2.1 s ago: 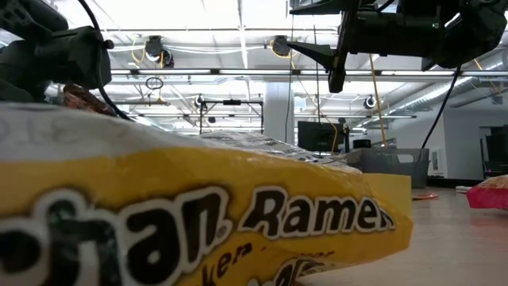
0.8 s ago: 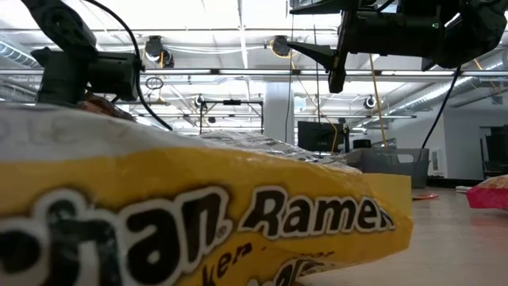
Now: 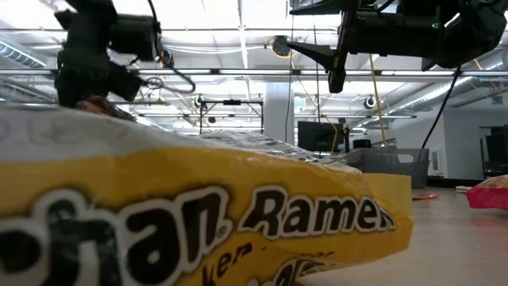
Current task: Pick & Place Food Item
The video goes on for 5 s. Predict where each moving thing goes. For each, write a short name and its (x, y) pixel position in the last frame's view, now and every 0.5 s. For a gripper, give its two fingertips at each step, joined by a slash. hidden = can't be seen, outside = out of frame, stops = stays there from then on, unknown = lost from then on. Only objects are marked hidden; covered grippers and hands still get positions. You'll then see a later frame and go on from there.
robot's left gripper: (71, 139)/(71, 138) (53, 114)/(63, 107) (43, 122)/(57, 110) (39, 139)/(49, 125) (37, 151)/(44, 136) (27, 160)/(35, 147) (68, 141)/(85, 130) (70, 109)/(94, 94) (71, 98)/(98, 79) (45, 100)/(79, 74) (63, 109)/(94, 88)
robot's right gripper: (289, 15)/(287, 44) (289, 16)/(287, 44) (289, 15)/(287, 44) (289, 13)/(286, 42) (289, 13)/(286, 43) (289, 14)/(286, 43) (289, 16)/(286, 45) (288, 19)/(286, 47) (289, 14)/(286, 44) (292, 5)/(287, 37) (294, 1)/(287, 34)

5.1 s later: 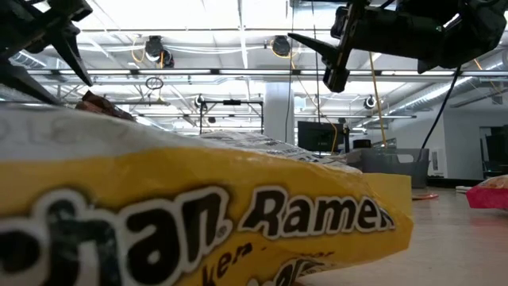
robot's left gripper: (61, 109)/(92, 89) (59, 104)/(89, 87) (49, 123)/(81, 108) (39, 151)/(80, 130) outside/(28, 148) outside/(31, 163) outside/(35, 180) outside/(40, 181) (13, 188)/(34, 182) (39, 181)/(43, 180) (34, 181)/(46, 177)
robot's right gripper: (293, 2)/(287, 35) (290, 8)/(285, 38) outside/(287, 29) outside outside outside/(300, 3) outside/(300, 3) outside/(299, 6) stops

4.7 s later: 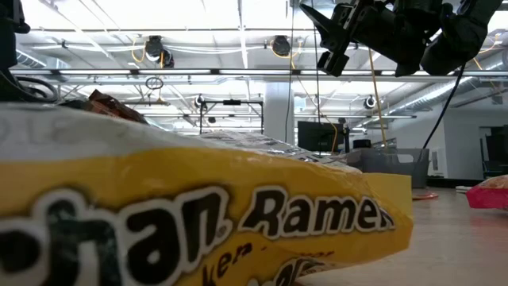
robot's left gripper: (35, 182)/(46, 179) (42, 177)/(54, 173) (49, 179)/(60, 177) (55, 182)/(66, 180) (65, 184)/(65, 184) (51, 189)/(52, 189) (64, 170)/(64, 170) (55, 174)/(60, 173) (49, 178)/(55, 177) (70, 124)/(90, 112) (79, 116)/(98, 102)
robot's right gripper: outside/(299, 6) outside/(299, 8) outside/(299, 8) outside/(297, 10) outside/(298, 9) outside/(298, 9) outside/(295, 15) stops

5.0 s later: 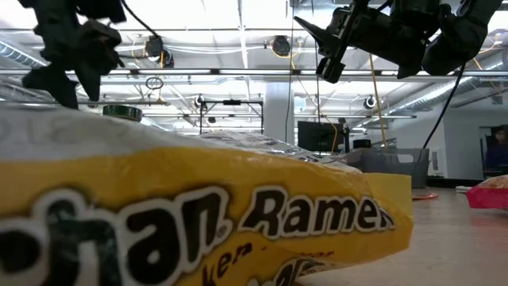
small pink item with green stem: hidden hidden hidden hidden hidden hidden hidden hidden hidden (78, 121) (94, 86)
robot's left gripper: (79, 116)/(98, 102) (70, 143)/(84, 131) (73, 154)/(83, 140) (73, 168)/(85, 153) (66, 175)/(79, 164) (47, 184)/(62, 173) (60, 183)/(69, 176) (65, 179)/(65, 179) (59, 175)/(60, 174) (76, 130)/(76, 130) (109, 73)/(109, 73)

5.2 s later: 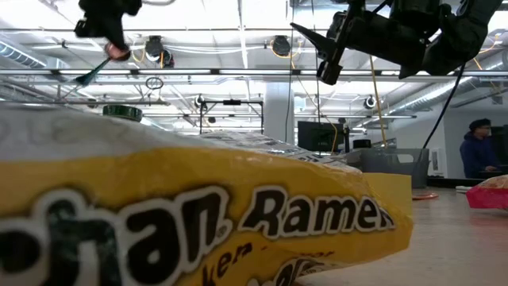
small pink item with green stem: (105, 63) (163, 44) (221, 25) (235, 20) (238, 19) (241, 16) (243, 14) (245, 12) (246, 5) (250, 2) (256, 1)
robot's left gripper: (125, 49)/(125, 48) (180, 23)/(180, 22) (222, 13)/(222, 12) (227, 7)/(227, 6) (227, 8)/(227, 8) (230, 4)/(230, 4) (230, 4)/(231, 2) (230, 4)/outside (228, 9)/outside (227, 3)/outside outside
robot's right gripper: outside/(290, 24) outside/(267, 11) outside/(258, 30) (253, 9)/(250, 39) (252, 9)/(249, 36) (251, 25)/(251, 37) (251, 32)/(251, 32) (251, 29)/(250, 30) (251, 21)/(251, 21) (251, 22)/(251, 22) (258, 8)/(258, 8)

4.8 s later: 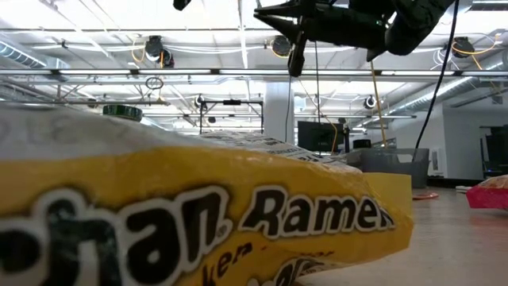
robot's left gripper: outside outside (249, 10)/outside (253, 16)/outside (263, 19)/outside (264, 16)/outside (265, 14)/(267, 4) (266, 8)/(267, 7) stops
robot's right gripper: (255, 13)/(255, 13) (259, 7)/(259, 7) (258, 12)/(258, 12) (257, 13)/(257, 13) (257, 16)/(257, 16) (257, 16)/(257, 16) (257, 15)/(257, 16) (257, 13)/(257, 14) (257, 12)/(256, 17) (258, 1)/(256, 25) (261, 2)/(257, 36)

